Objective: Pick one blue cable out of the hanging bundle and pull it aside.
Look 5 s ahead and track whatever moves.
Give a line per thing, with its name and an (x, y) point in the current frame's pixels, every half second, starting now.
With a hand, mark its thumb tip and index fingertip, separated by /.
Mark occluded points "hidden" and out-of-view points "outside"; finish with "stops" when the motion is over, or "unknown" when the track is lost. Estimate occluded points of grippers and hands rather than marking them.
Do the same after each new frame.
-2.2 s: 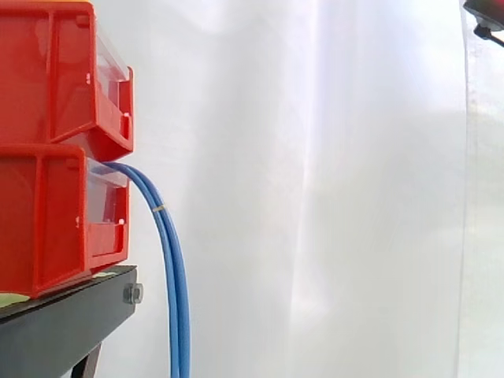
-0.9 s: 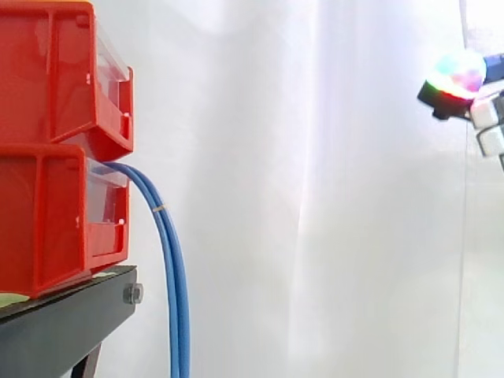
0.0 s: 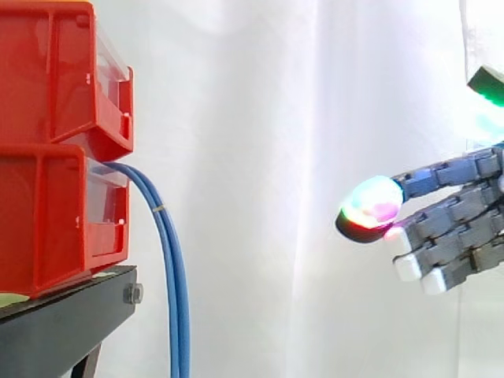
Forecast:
blue cable: (176, 249) (176, 249) (176, 249) (175, 249) (178, 247) (176, 247) (183, 245) (228, 233) (251, 225) (244, 223) (238, 220)
blue cable: (173, 250) (173, 250) (173, 250) (173, 250) (175, 249) (173, 249) (180, 246) (225, 235) (247, 227) (240, 226) (233, 224)
blue cable: (167, 253) (167, 253) (167, 253) (166, 253) (169, 252) (166, 252) (173, 250) (220, 238) (237, 232) (220, 235) (203, 238)
robot hand with glowing fingertips: (476, 126)/(364, 202) (387, 175)/(277, 252) (318, 225)/(204, 304) (292, 260)/(169, 336) (273, 249)/(154, 322) (253, 224)/(140, 300) (242, 198)/(140, 279) (255, 177)/(180, 244) (260, 175)/(199, 220) (250, 179)/(193, 209) (240, 184)/(186, 198)

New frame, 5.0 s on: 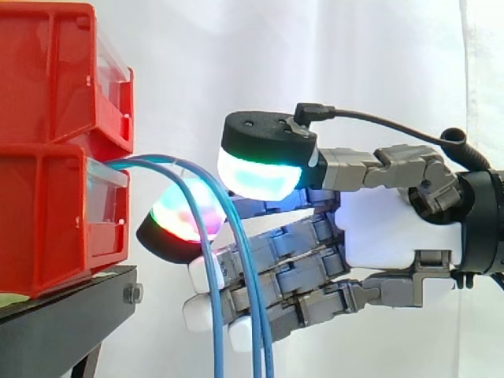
blue cable: (238, 220) (242, 223) (250, 221) (259, 216) (265, 212) (269, 208) (272, 204) (278, 201) (285, 199) (286, 197) (281, 196)
blue cable: (233, 224) (239, 226) (247, 223) (256, 219) (263, 214) (266, 210) (270, 207) (276, 203) (279, 200) (274, 199) (270, 202)
blue cable: (203, 238) (179, 247) (165, 252) stops
robot hand with glowing fingertips: (240, 184)/(186, 198) (244, 184)/(196, 210) (247, 187)/(210, 211) (248, 178)/(219, 203) (247, 169)/(224, 197) (246, 170)/(228, 193) (244, 156)/(231, 186) (244, 152)/(235, 181) (249, 157)/(239, 178) (252, 155)/(239, 173) (251, 156)/(237, 173)

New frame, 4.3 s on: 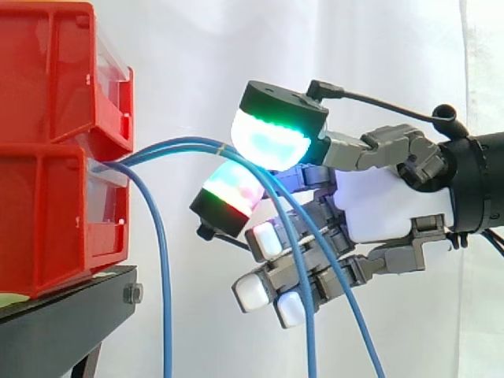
blue cable: (288, 197) (283, 197) (278, 196) (276, 199) (278, 202) (289, 200) (290, 201) (296, 198) (297, 202) (331, 164) (338, 154)
blue cable: (275, 198) (272, 201) (268, 203) (265, 205) (265, 206) (278, 205) (272, 205) (269, 208) (273, 210) (205, 233) (194, 236)
robot hand with glowing fingertips: (252, 155)/(239, 173) (251, 155)/(238, 173) (251, 156)/(237, 173) (248, 142)/(234, 176) (246, 133)/(234, 178) (254, 158)/(243, 178) (259, 163)/(237, 176) (252, 156)/(237, 176) (263, 166)/(246, 186) (316, 144)/(298, 161) (337, 142)/(318, 158)

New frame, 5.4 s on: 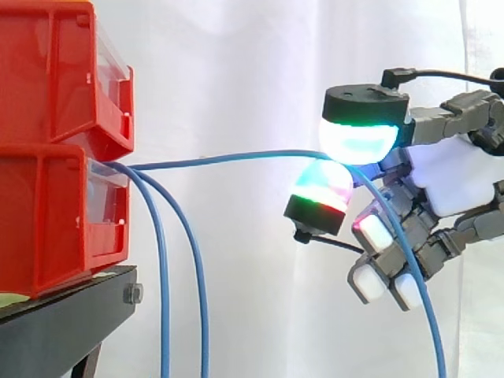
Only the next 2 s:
blue cable: (343, 163) (337, 154) stops
robot hand with glowing fingertips: (345, 154)/(328, 171) (340, 145)/(321, 159) stops

